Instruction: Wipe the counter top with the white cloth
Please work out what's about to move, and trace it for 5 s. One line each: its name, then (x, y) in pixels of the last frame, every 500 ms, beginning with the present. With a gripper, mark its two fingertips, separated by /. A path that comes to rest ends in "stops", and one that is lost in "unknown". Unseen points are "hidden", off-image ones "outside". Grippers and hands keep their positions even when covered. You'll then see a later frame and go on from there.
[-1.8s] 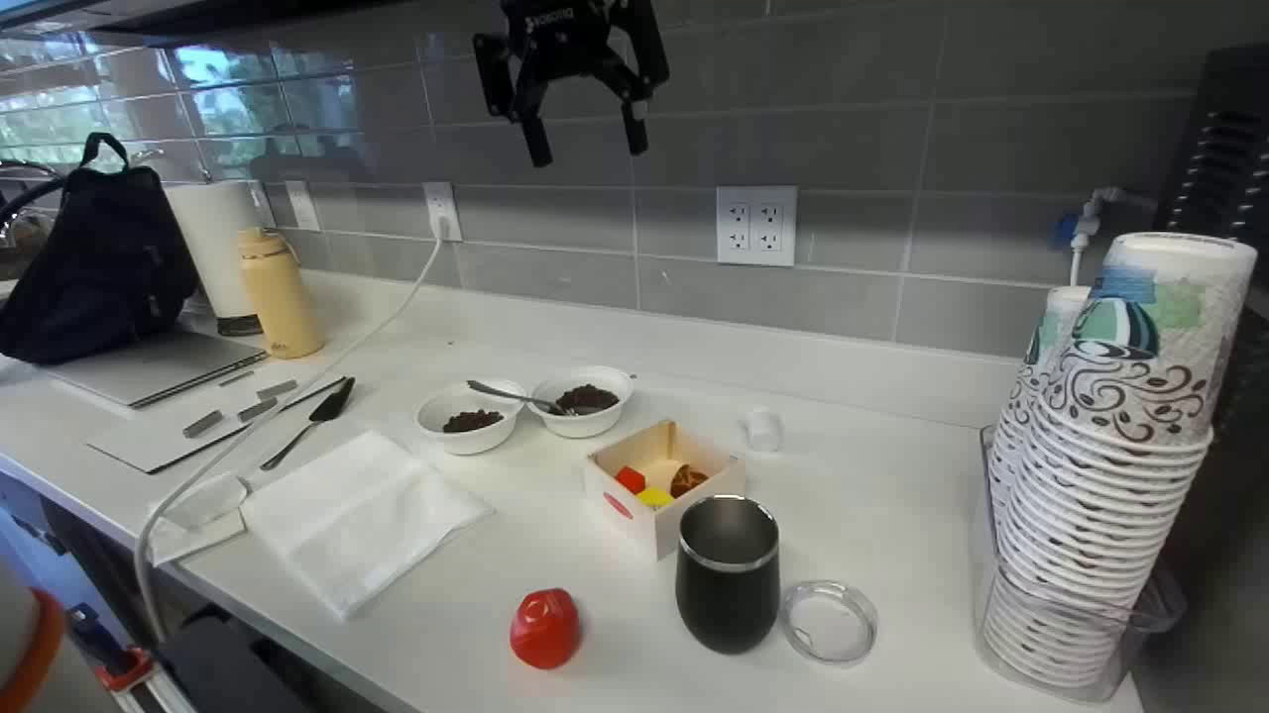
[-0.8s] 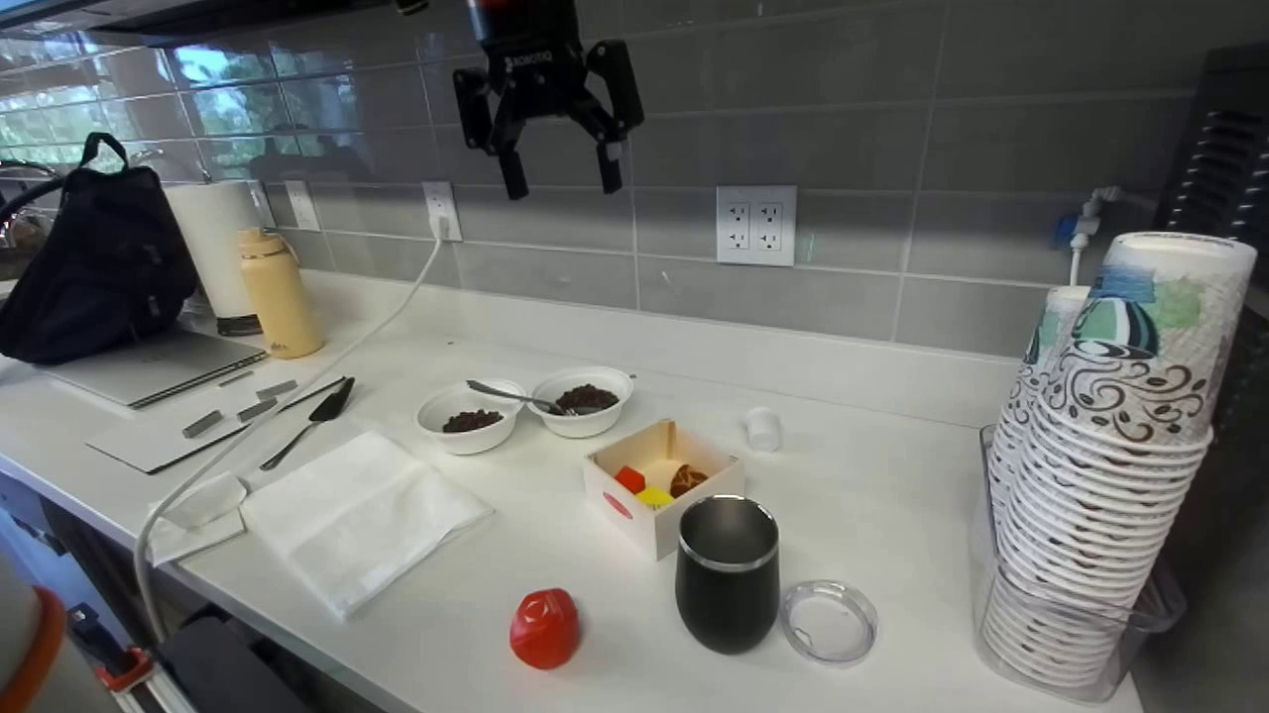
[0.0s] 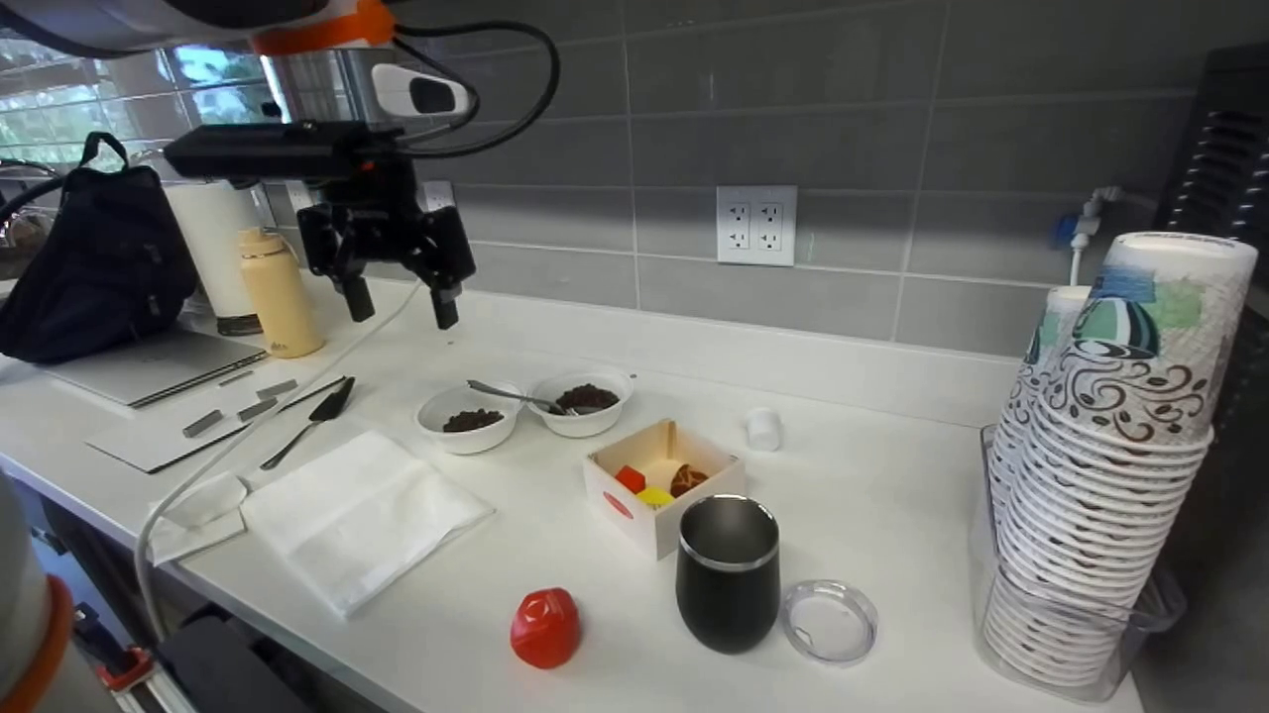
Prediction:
white cloth: (363, 517) (363, 517) (363, 517) (363, 517) (363, 516) (360, 511) (357, 505) (351, 496) (344, 476) (343, 467) (331, 487)
gripper: (451, 326)/(372, 321) (405, 351)/(341, 340) (366, 408)/(305, 394) (373, 457)/(316, 440) (382, 509)/(329, 489) (377, 522)/(354, 513) (375, 506)/(370, 505) (352, 496)/(352, 496) (327, 492)/(327, 492) (344, 442)/(344, 442) (335, 482)/(335, 482)

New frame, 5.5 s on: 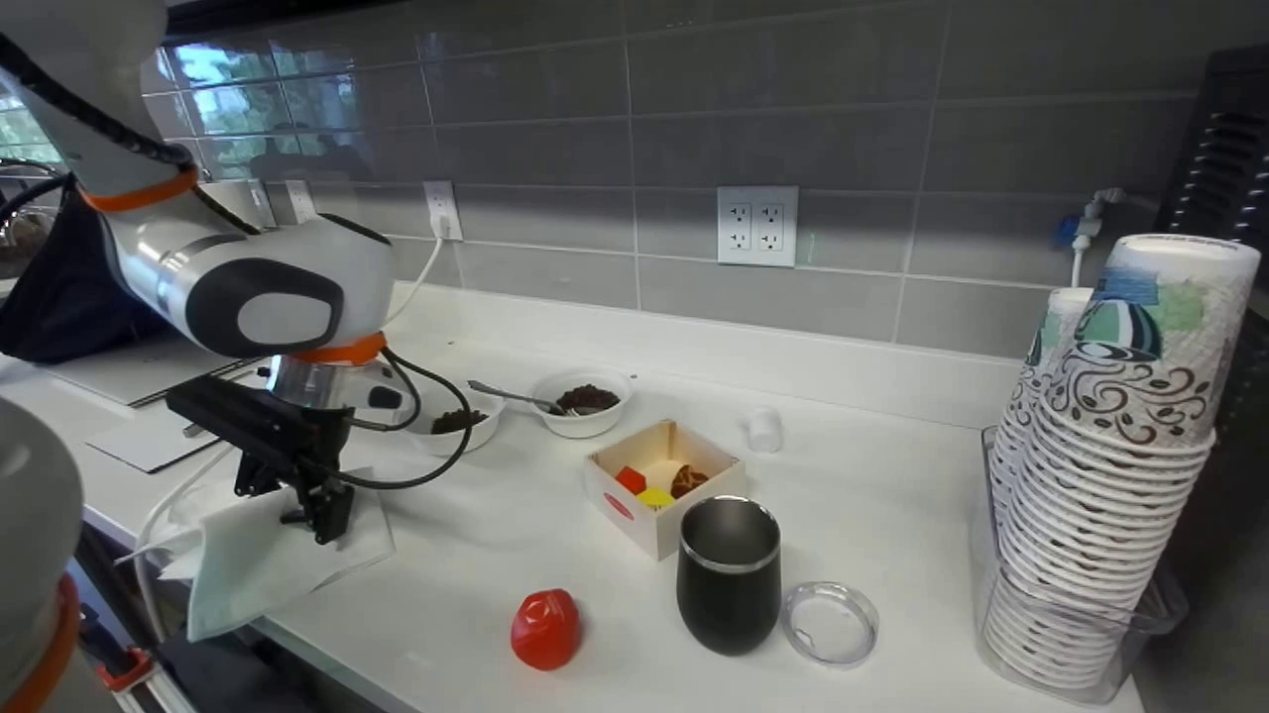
white cloth: (276, 547) (332, 531) (379, 518) (385, 513) (387, 499) (393, 480) (361, 503) (389, 496) (428, 493) (426, 517) (386, 542)
gripper: (284, 540)/(284, 540) (369, 517)/(369, 517) (393, 526)/(393, 526) (399, 524)/(399, 524) (406, 497)/(406, 497) (401, 474)/(401, 474) (367, 502)/(367, 502) (382, 490)/(382, 490) (448, 478)/(448, 478) (436, 514)/(436, 514) (385, 534)/(385, 534)

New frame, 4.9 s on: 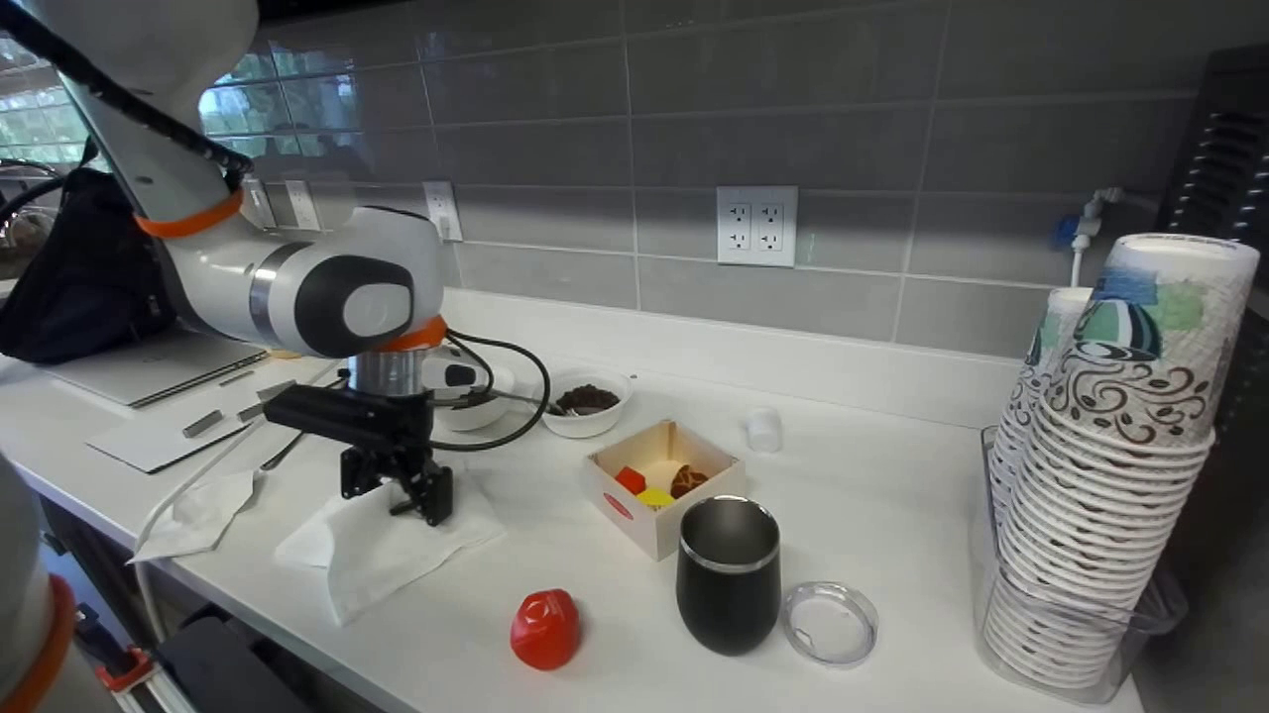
white cloth: (389, 539) (382, 548) (440, 539) (433, 528) (410, 532) (387, 540) (365, 549) (365, 554) (393, 544) (346, 560) (330, 575)
gripper: (398, 532)/(398, 532) (395, 546)/(395, 546) (451, 536)/(451, 536) (454, 530)/(454, 530) (410, 537)/(410, 537) (470, 537)/(470, 537) (405, 526)/(405, 526) (380, 562)/(380, 562) (429, 532)/(429, 532) (343, 565)/(343, 565) (360, 583)/(360, 583)

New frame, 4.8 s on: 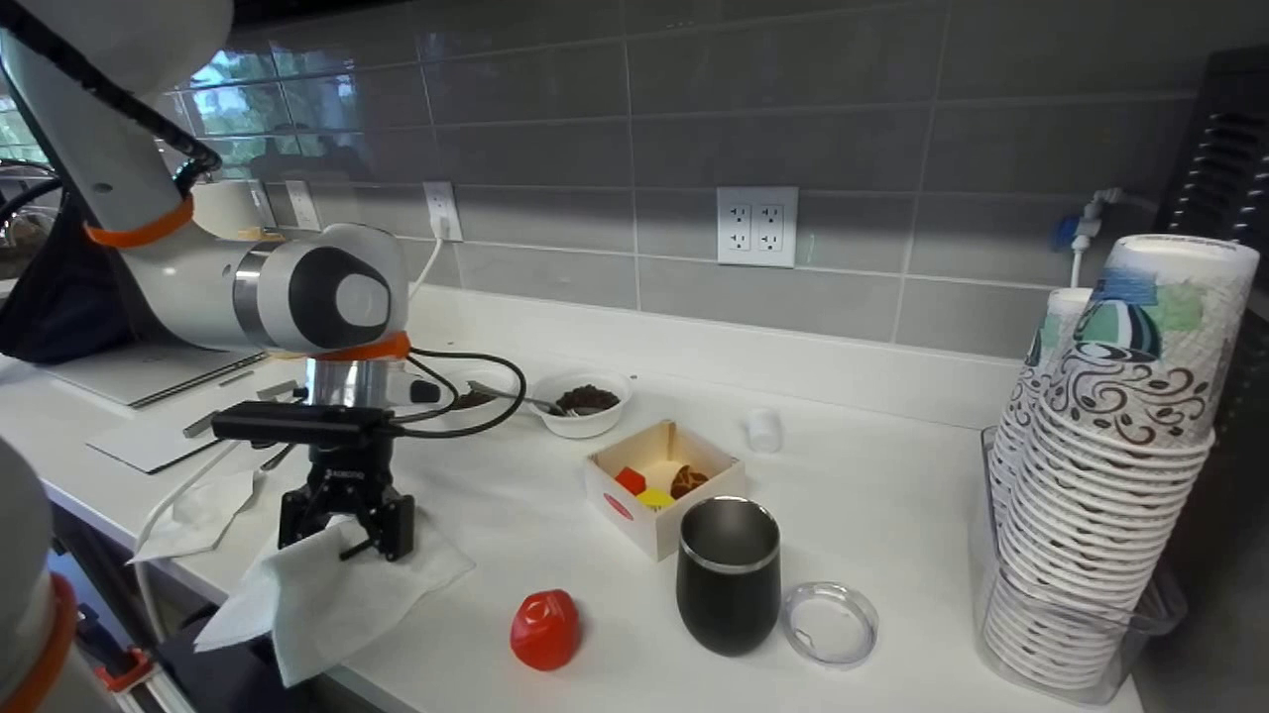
white cloth: (329, 584) (332, 561) (342, 543) (366, 532) (383, 521) (341, 506) (357, 506) (411, 502) (396, 487) (377, 473) (360, 470)
gripper: (346, 584)/(346, 584) (363, 572)/(363, 572) (332, 548)/(332, 548) (321, 551)/(321, 551) (410, 520)/(410, 520) (369, 521)/(369, 521) (363, 524)/(363, 524) (443, 514)/(443, 514) (413, 506)/(413, 506) (391, 483)/(391, 483) (366, 482)/(366, 482)

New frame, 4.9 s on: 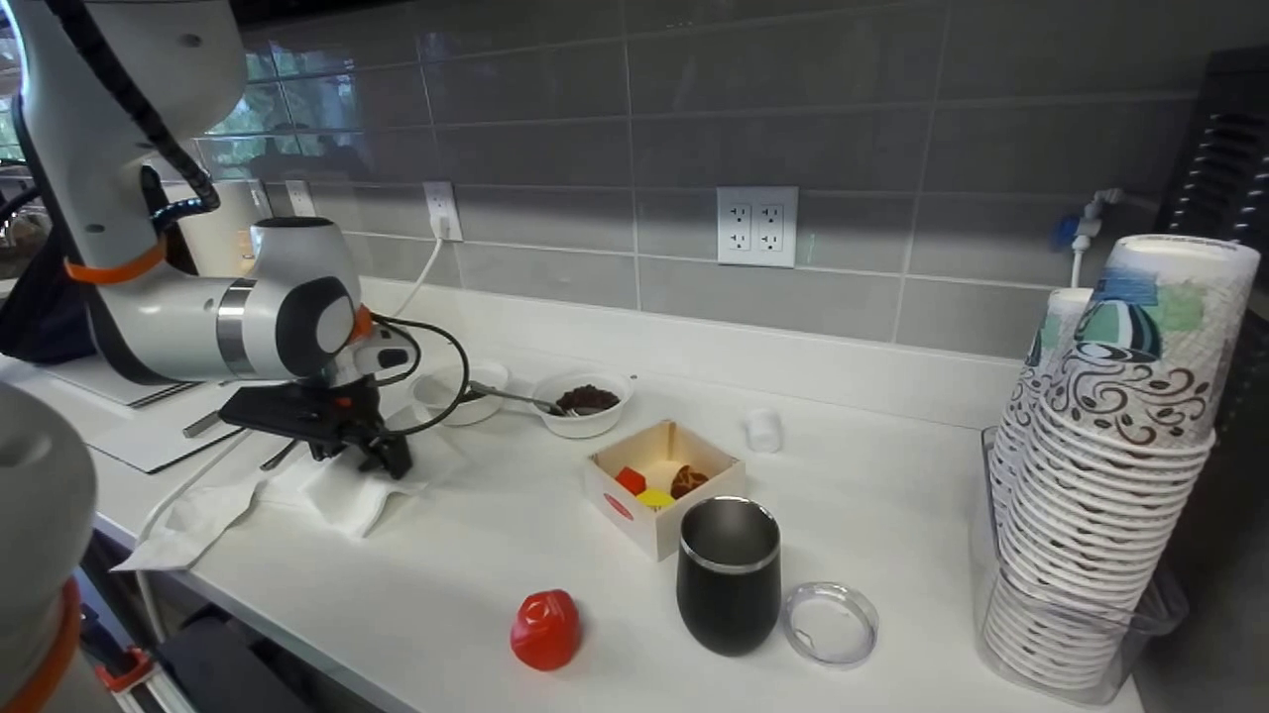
white cloth: (359, 469) (371, 474) (424, 467) (382, 474) (408, 493) (397, 494) (394, 497) (406, 506) (412, 519) (403, 540) (394, 562)
gripper: (370, 481)/(370, 481) (375, 486)/(375, 486) (446, 471)/(446, 471) (388, 484)/(388, 484) (413, 510)/(413, 510) (432, 488)/(432, 488) (369, 499)/(369, 499) (419, 493)/(419, 493) (405, 521)/(405, 521) (342, 576)/(342, 576) (400, 570)/(400, 570)

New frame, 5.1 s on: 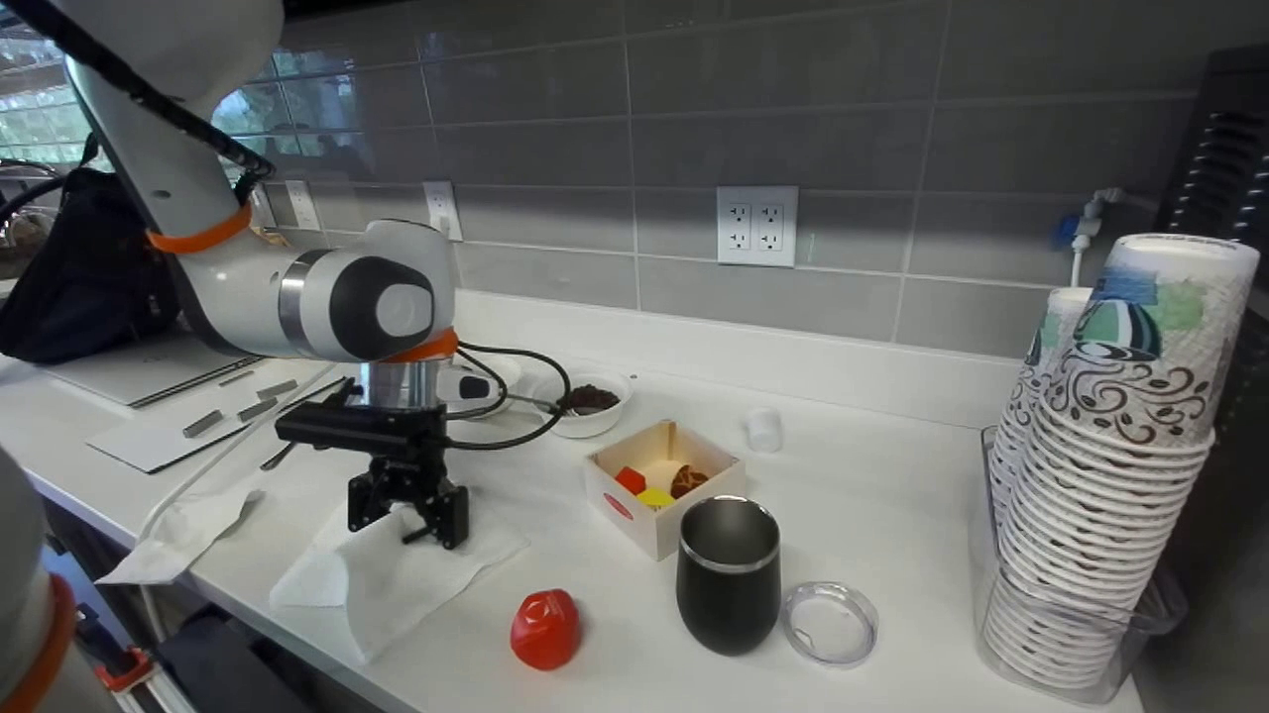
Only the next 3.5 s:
white cloth: (393, 564) (416, 538) (396, 524) (366, 516) (345, 508) (324, 500) (337, 496) (349, 495)
gripper: (409, 565)/(409, 565) (442, 540)/(442, 540) (425, 529)/(425, 529) (367, 504)/(367, 504) (308, 463)/(308, 463) (299, 472)/(272, 460) (321, 450)/(258, 423) (355, 400)/(283, 389)

